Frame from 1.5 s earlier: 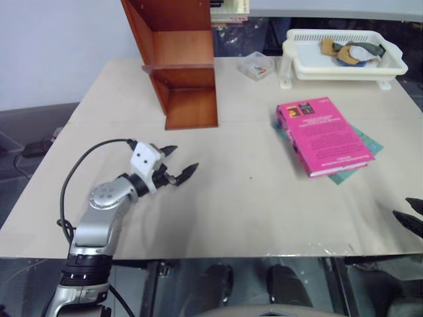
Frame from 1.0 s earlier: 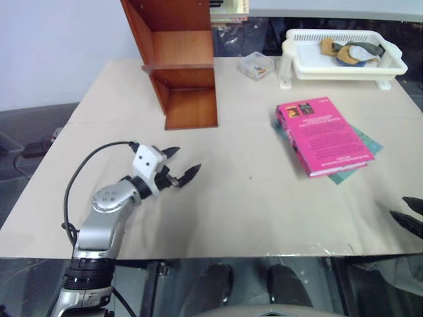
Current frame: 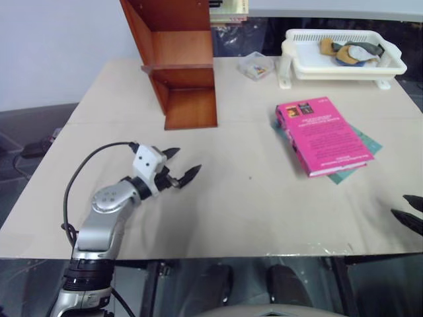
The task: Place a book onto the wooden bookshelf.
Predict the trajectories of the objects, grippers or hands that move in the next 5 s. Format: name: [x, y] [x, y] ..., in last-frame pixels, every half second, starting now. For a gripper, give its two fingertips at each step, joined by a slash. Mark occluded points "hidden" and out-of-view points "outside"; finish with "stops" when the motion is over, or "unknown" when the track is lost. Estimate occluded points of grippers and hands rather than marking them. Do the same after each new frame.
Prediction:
pink hardcover book: [323, 137] [322, 136] [322, 136] [318, 134] [308, 131] [298, 128] [287, 126] [276, 129] [272, 132] [273, 134] [274, 135]
teal book: [326, 141] [325, 141] [324, 140] [321, 139] [312, 137] [303, 136] [295, 136] [289, 140] [284, 145] [283, 149] [282, 152]
left gripper: [180, 148]/[202, 164] [185, 144]/[204, 166] [189, 141]/[206, 167] [192, 140]/[207, 171] stops
right gripper: [403, 195]/[391, 210] [391, 170]/[384, 180] [379, 144]/[377, 151] [367, 128]/[368, 132] [350, 130]/[350, 134] [333, 133]/[332, 136] [318, 138]/[316, 141] [313, 148]/[309, 151] [314, 158]/[308, 163] [324, 166]/[318, 173] [324, 168]/[318, 181]

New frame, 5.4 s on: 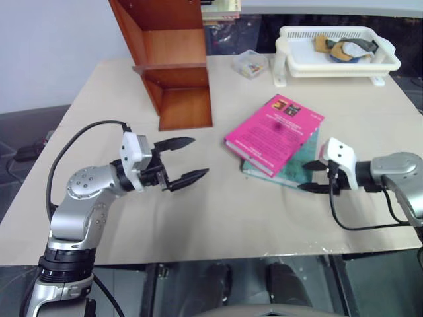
pink hardcover book: [274, 135] [278, 135] [279, 135] [280, 135] [280, 135] [279, 135] [281, 136] [285, 139] [288, 141] [286, 140] [284, 139]
teal book: [282, 152] [285, 153] [286, 153] [288, 153] [288, 153] [286, 153] [290, 154] [296, 156] stops
left gripper: [196, 139]/[210, 169] [196, 140]/[210, 169] [198, 141]/[212, 170] [200, 142]/[214, 170] [211, 147]/[225, 174] [237, 157]/[248, 182] [253, 164]/[259, 188] [263, 173]/[267, 199] [268, 189]/[271, 217] [247, 169]/[251, 198] [225, 148]/[228, 183]
right gripper: [302, 166]/[297, 187] [309, 176]/[310, 199] [320, 176]/[322, 199] [272, 151]/[270, 177] [277, 137]/[270, 160] [336, 139]/[322, 153] [345, 147]/[331, 152] [348, 154]/[342, 164] [354, 162]/[358, 178] [353, 144]/[345, 151] [342, 140]/[335, 141]

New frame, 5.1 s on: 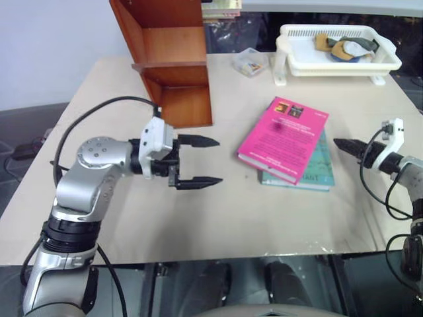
pink hardcover book: [284, 139] [282, 139] [277, 141] [272, 143] [267, 144] [263, 144] [256, 151] [258, 145] [260, 162] [268, 163] [266, 164]
teal book: [295, 155] [294, 154] [286, 155] [279, 156] [273, 156] [272, 156] [271, 155] [275, 157] stops
left gripper: [220, 144]/[223, 180] [190, 130]/[202, 162] [197, 126]/[209, 149] [203, 121]/[215, 136] [216, 120]/[224, 124] [221, 134]/[222, 140] [222, 154]/[218, 160] [238, 143]/[233, 152] [237, 178]/[231, 185] [247, 188]/[241, 194] [240, 196]/[235, 199]
right gripper: [339, 140]/[333, 139] [313, 144]/[309, 147] [323, 154]/[320, 163] [334, 165]/[330, 179] [339, 169]/[335, 191] [336, 168]/[331, 190] [334, 168]/[327, 190] [326, 166]/[320, 187] stops

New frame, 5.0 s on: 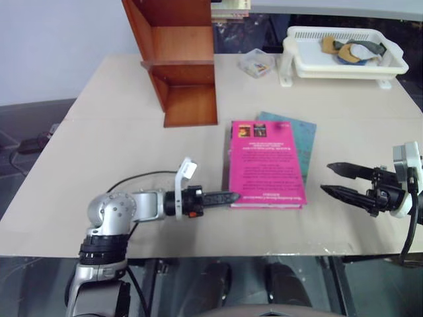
pink hardcover book: [266, 164] [266, 164] [264, 164] [263, 161] [261, 159] [255, 149] [260, 110] [265, 71] [270, 40] [244, 40] [198, 42]
left gripper: [240, 196]/[235, 199] [216, 180]/[212, 183] [223, 151]/[219, 159] [228, 146]/[224, 154] [234, 141]/[229, 149] [232, 129]/[228, 136] [244, 96]/[236, 97] [257, 63]/[244, 58] [259, 50]/[248, 36] [240, 48]/[234, 29] [203, 46]/[202, 25]
right gripper: [327, 166]/[320, 186] [328, 166]/[322, 187] [327, 171]/[323, 193] [330, 171]/[325, 194] [333, 171]/[327, 194] [336, 170]/[329, 193] [355, 149]/[350, 172] [373, 128]/[370, 150] [402, 118]/[403, 135] outside outside

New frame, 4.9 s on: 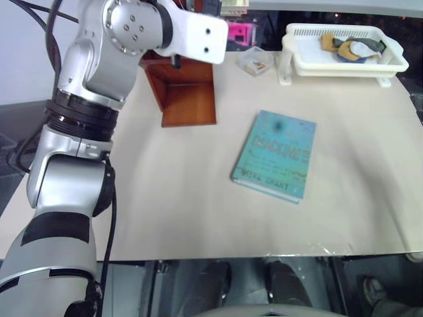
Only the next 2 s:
pink hardcover book: [201, 41] [188, 45] [184, 51] [182, 52] [181, 53]
left gripper: [205, 45]/[204, 24] [196, 50]/[195, 29] [194, 59]/[192, 25] [213, 95]/[190, 68] [215, 125]/[186, 100]

